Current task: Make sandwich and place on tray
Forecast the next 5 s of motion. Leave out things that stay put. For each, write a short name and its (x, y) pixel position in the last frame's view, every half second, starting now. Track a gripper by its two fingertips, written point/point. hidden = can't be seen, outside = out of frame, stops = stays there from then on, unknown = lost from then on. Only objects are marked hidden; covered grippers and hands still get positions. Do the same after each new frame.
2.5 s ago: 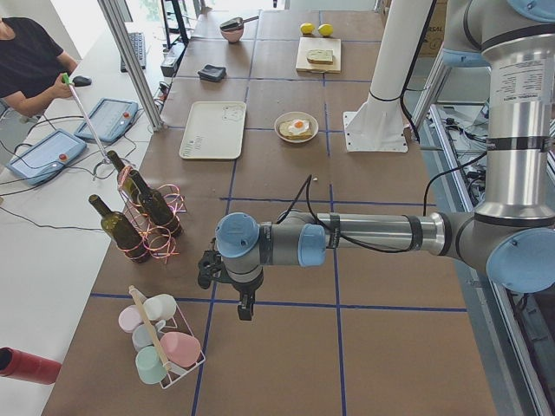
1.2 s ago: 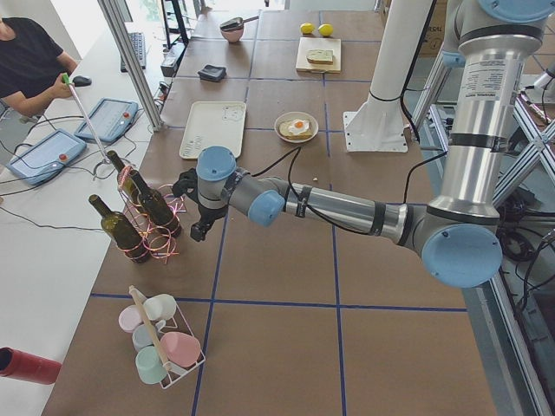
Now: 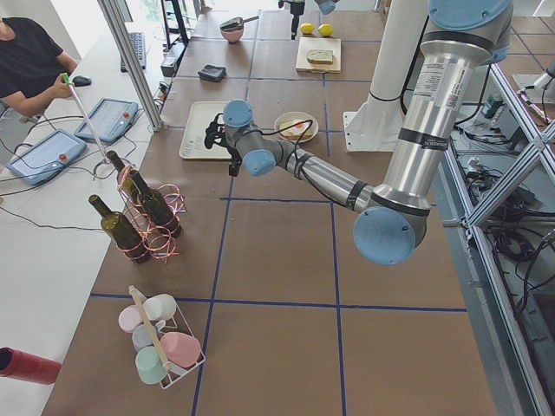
plain bread slice: (320, 56) (320, 56) (320, 56) (320, 56) (320, 56) (320, 56) (320, 56) (312, 58) (293, 61) (277, 68) (281, 91)
robot's left gripper: (235, 175)/(242, 153) (248, 159)/(252, 138) stops
robot's right gripper: (293, 41)/(295, 37) (310, 47)/(311, 42) (320, 50)/(320, 45) (321, 53)/(321, 48) (322, 55)/(322, 51) (323, 55)/(323, 54) (322, 55)/(322, 54) (317, 51)/(317, 51) (303, 50)/(303, 50) (279, 64)/(279, 64) (282, 101)/(282, 101)

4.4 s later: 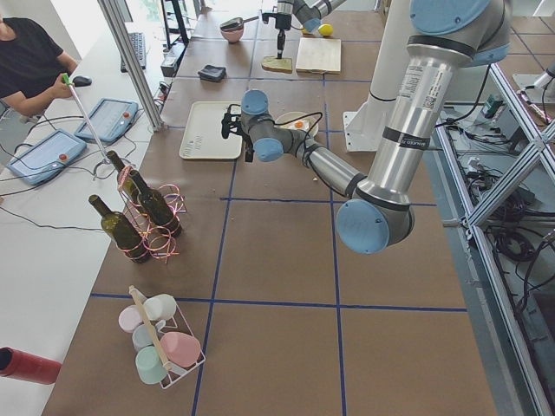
plain bread slice: (277, 64) (281, 88) (285, 111) (288, 122) (290, 122) (292, 122) hidden hidden (294, 126) stops
robot's left gripper: (250, 159)/(253, 139) (250, 159)/(253, 139) (250, 160)/(253, 139) (250, 160)/(253, 139) (250, 160)/(253, 139) (250, 158)/(253, 138) (260, 147)/(262, 127) (280, 142)/(281, 127) (297, 145)/(297, 137) (298, 146)/(298, 141) (298, 140)/(298, 139)
robot's right gripper: (281, 60)/(281, 60) (280, 95)/(281, 95) (288, 118)/(288, 118) (290, 116)/(290, 116) (293, 116)/(293, 116) (295, 117)/(295, 116) (284, 103)/(287, 100) (267, 81)/(271, 76) (267, 72)/(268, 65) (266, 69)/(267, 61) (266, 68)/(267, 60)

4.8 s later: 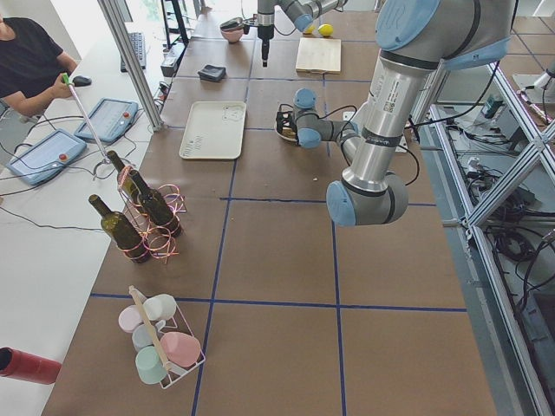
plain bread slice: (294, 126) (287, 117) (279, 109) (252, 114) (224, 119) (205, 122) stops
round cream plate: (297, 127) (290, 119) (283, 111) (256, 116) (229, 121) (210, 124) stops
bread slice with fried egg: (296, 128) hidden hidden hidden hidden (209, 126) stops
robot's left gripper: (298, 142)/(298, 141) (298, 135)/(298, 134) (283, 125)/(283, 124) (251, 122)/(251, 121) (230, 128)/(229, 128) (226, 133)/(224, 132) (234, 141)/(226, 124) (233, 145)/(233, 125) (215, 165)/(225, 148) (201, 178)/(216, 165) (200, 203)/(216, 188)
robot's right gripper: (266, 68)/(267, 61) (267, 62)/(268, 55) (268, 46)/(266, 38) (269, 29)/(267, 21) (270, 24)/(270, 17) (270, 23)/(269, 16) stops

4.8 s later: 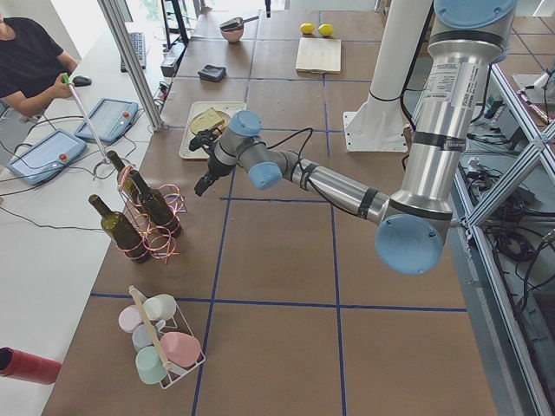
robot's left gripper: (199, 191)/(215, 177) (201, 232)/(218, 214) (209, 267)/(224, 243) (221, 301)/(235, 272) (233, 311)/(244, 280) (233, 304)/(244, 273) (234, 304)/(244, 273) (233, 304)/(243, 272) (232, 303)/(242, 271) (225, 301)/(233, 269) (223, 311)/(231, 279)
robot's right gripper: (270, 19)/(270, 13) (271, 19)/(270, 12) (270, 18)/(269, 12) (270, 17)/(270, 10) (273, 15)/(274, 10) (276, 12)/(278, 7) (275, 6)/(277, 2) stops

